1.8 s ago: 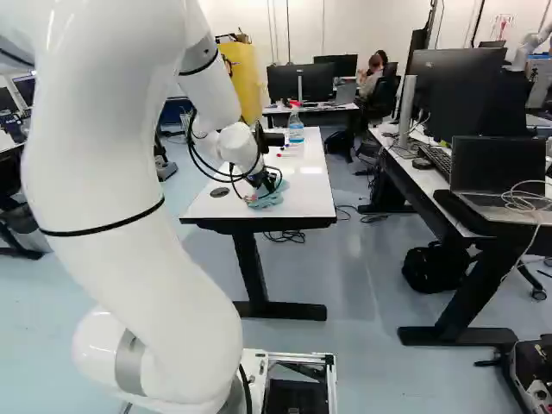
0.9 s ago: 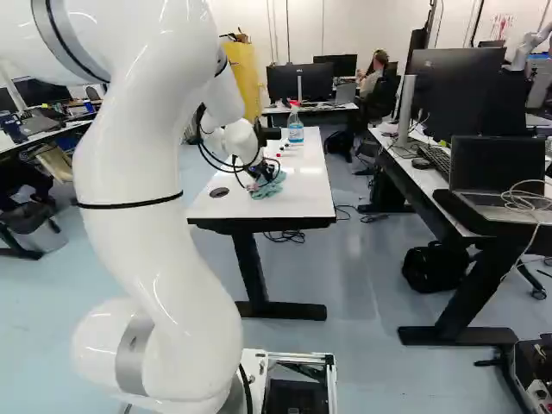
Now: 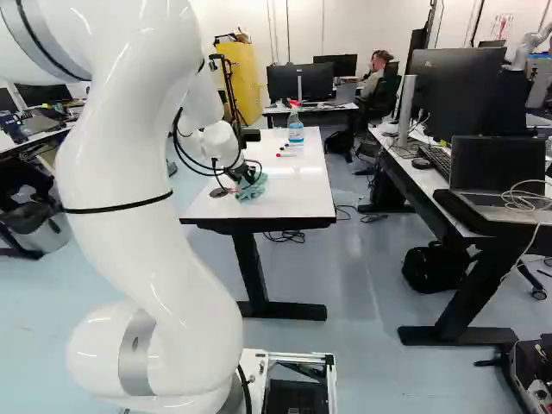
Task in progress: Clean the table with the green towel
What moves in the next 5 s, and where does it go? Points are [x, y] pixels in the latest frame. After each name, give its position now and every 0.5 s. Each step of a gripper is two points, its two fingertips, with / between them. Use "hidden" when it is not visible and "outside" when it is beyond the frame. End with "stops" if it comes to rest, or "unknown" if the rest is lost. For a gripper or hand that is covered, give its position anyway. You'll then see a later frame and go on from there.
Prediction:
green towel: [251, 187] [251, 192] [248, 190] [244, 190] [240, 193] [235, 194] [237, 193] [241, 191] [256, 185] [271, 182] [287, 179]
black robot gripper: [249, 184]/[254, 182] [251, 188]/[254, 187] [248, 184]/[252, 183] [244, 184]/[248, 183] [241, 186]/[244, 184] [237, 186]/[241, 185] [241, 185]/[244, 183] [243, 182]/[248, 180] [258, 179]/[262, 177] [273, 175]/[277, 174] [289, 172]/[293, 171]

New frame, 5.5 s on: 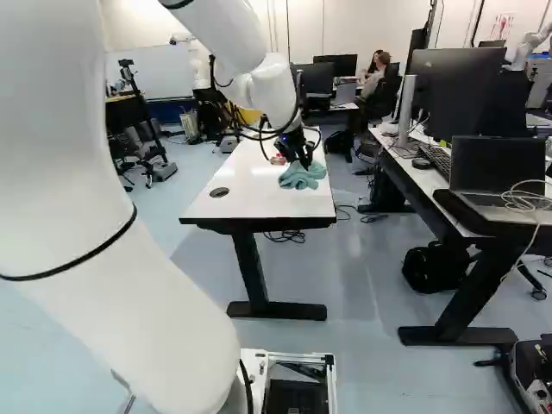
green towel: [302, 176] [307, 188] [313, 201] stops
black robot gripper: [304, 169]/[308, 168] [300, 169]/[317, 171] [296, 169]/[325, 174] [290, 166]/[329, 173] [289, 167]/[329, 174] [284, 169]/[325, 176] [278, 173]/[319, 179] [269, 178]/[309, 184] [260, 183]/[298, 188] [252, 189]/[288, 193] [245, 196]/[280, 198]

